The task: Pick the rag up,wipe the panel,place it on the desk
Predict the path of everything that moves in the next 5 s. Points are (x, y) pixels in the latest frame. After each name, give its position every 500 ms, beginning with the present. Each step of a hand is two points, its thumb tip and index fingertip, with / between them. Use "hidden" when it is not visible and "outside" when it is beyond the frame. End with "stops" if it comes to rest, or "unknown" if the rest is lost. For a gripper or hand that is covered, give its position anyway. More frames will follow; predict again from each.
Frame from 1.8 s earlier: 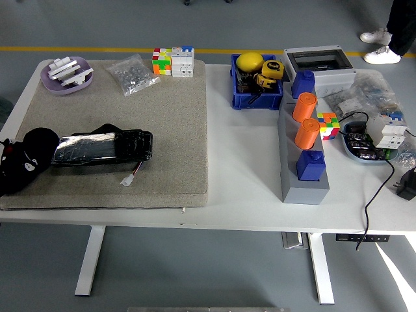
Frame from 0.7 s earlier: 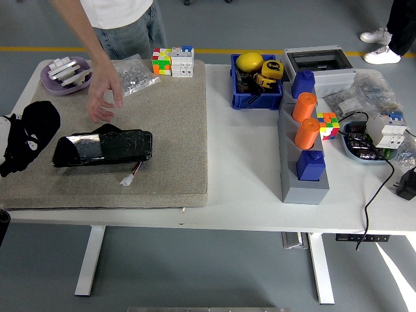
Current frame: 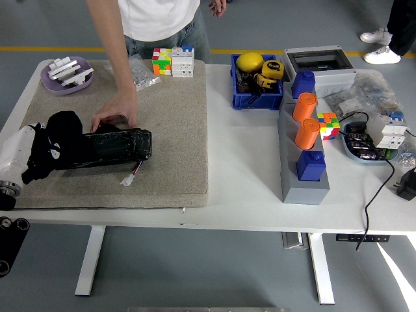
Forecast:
black rag: (62, 143) (92, 142) (118, 144) (138, 147) (128, 144) (115, 142) (93, 141) (67, 141) (55, 143) (70, 142) (99, 141)
five-fingered robot hand: (59, 148)/(62, 128) (88, 145)/(93, 126) (118, 149)/(125, 130) (141, 153)/(149, 135) (129, 149)/(136, 131) (115, 147)/(121, 128) (93, 145)/(97, 126) (65, 144)/(68, 125) (53, 147)/(54, 127) (69, 145)/(72, 125) (98, 145)/(103, 125)
human hand on the right: (210, 7)/(215, 15) (205, 14)/(209, 21) (205, 19)/(209, 24) stops

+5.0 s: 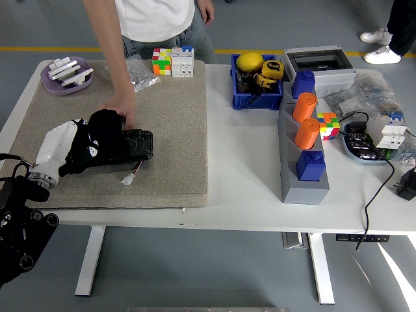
black rag: (99, 141) (125, 143) (136, 146) (129, 146) (104, 144) (76, 143) (57, 144) (54, 143) (82, 142) (112, 142) (133, 145)
five-fingered robot hand: (98, 145)/(103, 125) (124, 148)/(131, 129) (138, 151)/(146, 133) (129, 151)/(136, 132) (104, 148)/(109, 128) (76, 147)/(79, 127) (56, 148)/(57, 128) (53, 148)/(54, 127) (81, 145)/(85, 126) (112, 146)/(118, 127) (135, 150)/(143, 132)

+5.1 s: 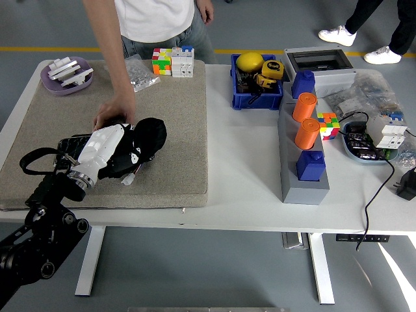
black rag: (136, 146) (134, 148) (116, 144) (92, 142) (68, 142) (40, 146) (26, 151) (27, 157) stops
five-fingered robot hand: (140, 151)/(147, 133) (137, 154)/(144, 135) (115, 149)/(122, 129) (93, 146)/(97, 127) (69, 146)/(71, 126) (44, 149)/(43, 129) (32, 154)/(28, 135) (34, 158)/(30, 142) (36, 154)/(23, 126) (29, 130)/(1, 100) (34, 118)/(19, 104)
human hand on the left: (131, 127)/(95, 131) (129, 127)/(94, 133) (129, 128)/(94, 131) (128, 129)/(95, 131) (129, 129)/(96, 131) (129, 128)/(95, 132) (117, 36)/(105, 38) outside outside outside outside
human hand on the right: (203, 19)/(207, 24) (203, 19)/(206, 24) (203, 19)/(207, 25) (205, 19)/(208, 24) (207, 17)/(210, 22) (208, 15)/(211, 20) (205, 26)/(210, 33) (115, 35)/(113, 43) outside outside outside

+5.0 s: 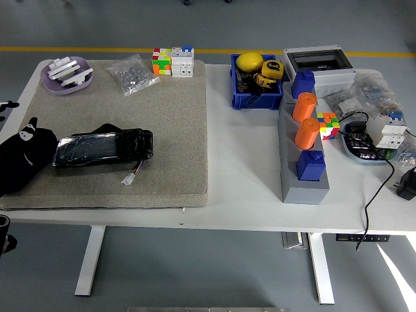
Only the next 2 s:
five-fingered robot hand: (34, 118)/(19, 104) (25, 114)/(10, 102) (30, 119)/(17, 109) (41, 118)/(34, 113) (39, 118)/(34, 114)

